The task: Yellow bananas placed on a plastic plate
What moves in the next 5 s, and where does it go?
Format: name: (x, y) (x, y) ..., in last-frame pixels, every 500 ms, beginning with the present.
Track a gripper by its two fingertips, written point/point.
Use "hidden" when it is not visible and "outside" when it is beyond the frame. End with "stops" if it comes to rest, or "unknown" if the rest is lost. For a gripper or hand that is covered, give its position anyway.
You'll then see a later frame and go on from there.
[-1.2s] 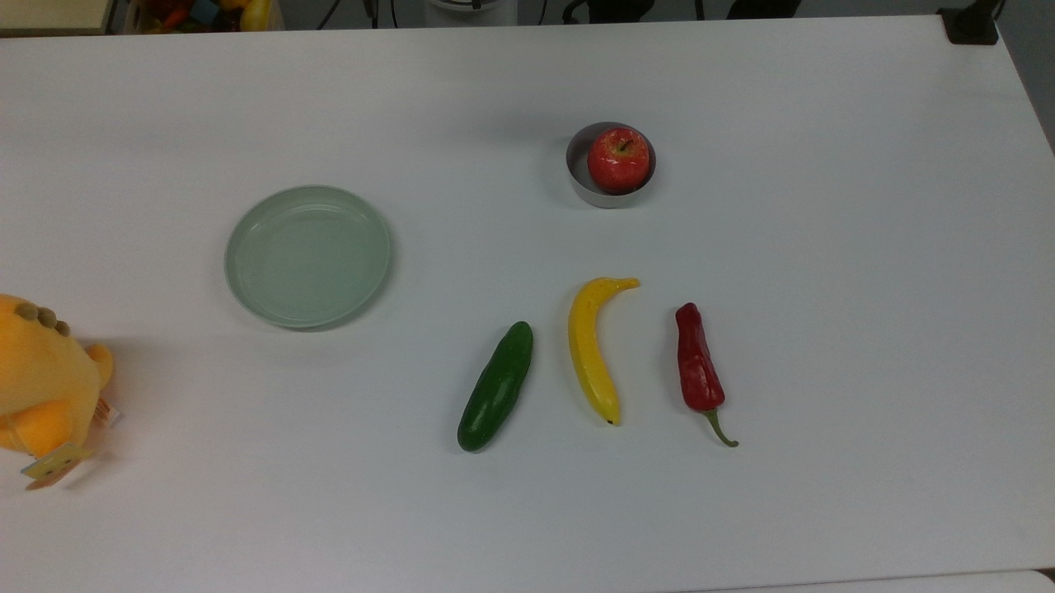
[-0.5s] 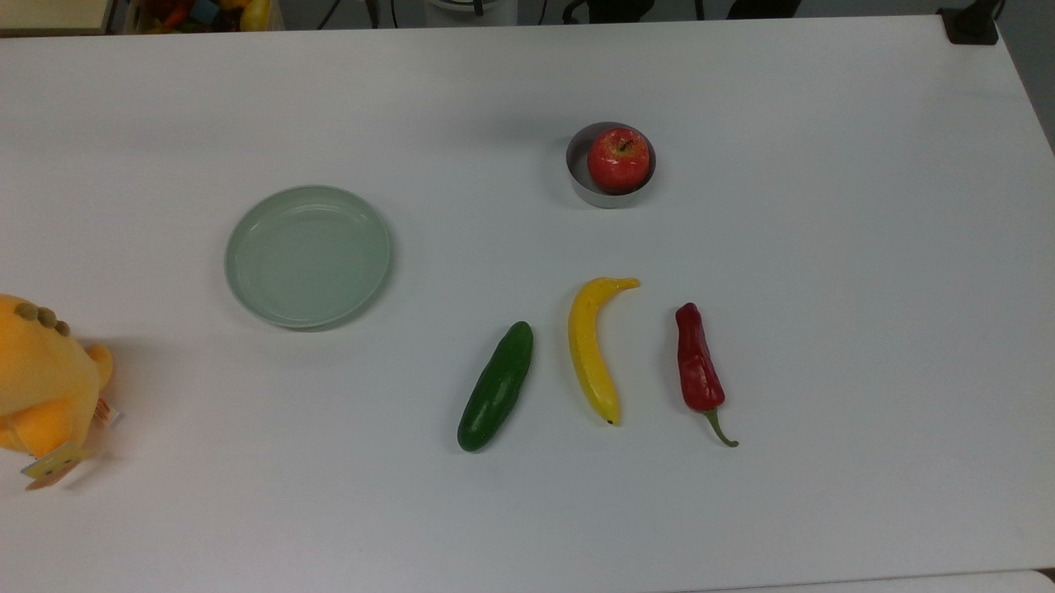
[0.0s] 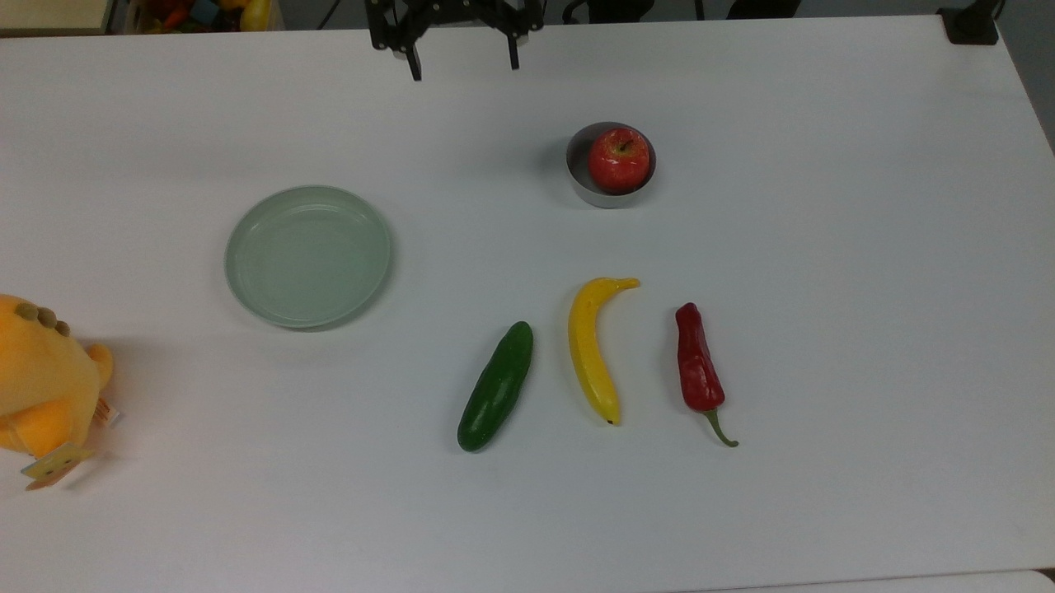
yellow banana: (592, 344) (592, 344) (592, 344) (592, 344) (592, 344) (591, 344) (590, 344) (586, 334) (560, 280) (505, 179) (415, 115)
gripper: (420, 75)/(509, 66) (475, 154)/(562, 150) (504, 229)/(586, 228) (526, 268)/(602, 269) (538, 308)/(611, 309) (543, 329)/(610, 333) (568, 336)/(592, 337) (571, 337)/(595, 337) (540, 276)/(567, 279) (478, 151)/(507, 153) (410, 98)/(440, 98)

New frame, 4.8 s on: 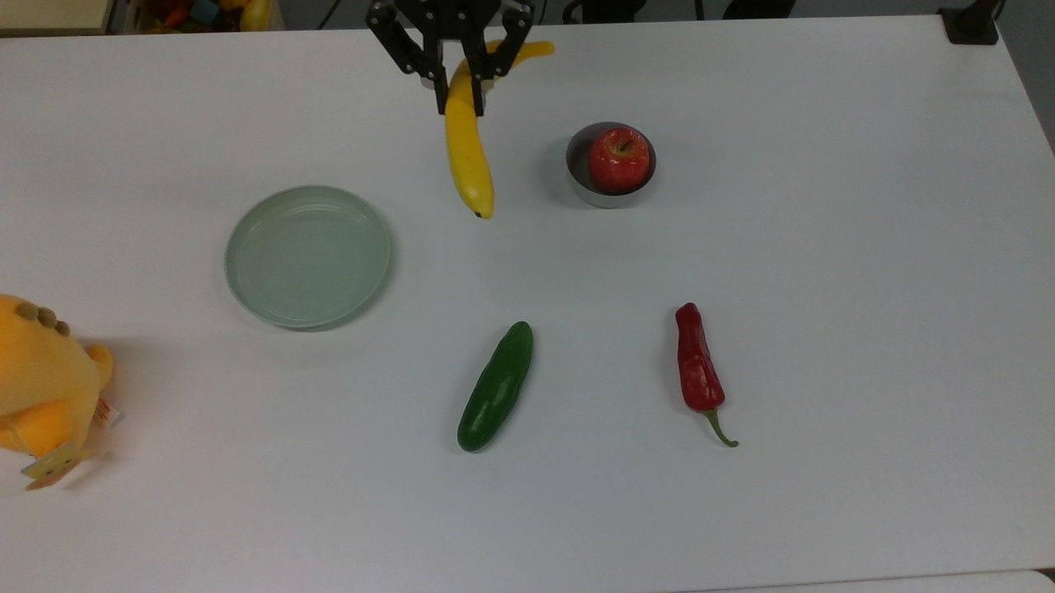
yellow banana: (471, 120) (356, 110) (268, 135) (253, 207) (261, 238) (271, 248) (284, 247) stops
gripper: (447, 111)/(477, 113) (341, 97)/(370, 97) (241, 128)/(268, 128) (223, 208)/(248, 209) (237, 237)/(261, 238) (250, 241)/(276, 242) (225, 230)/(298, 234) (222, 151)/(296, 164) (223, 26)/(295, 53) (318, 3)/(398, 29) outside/(512, 8)

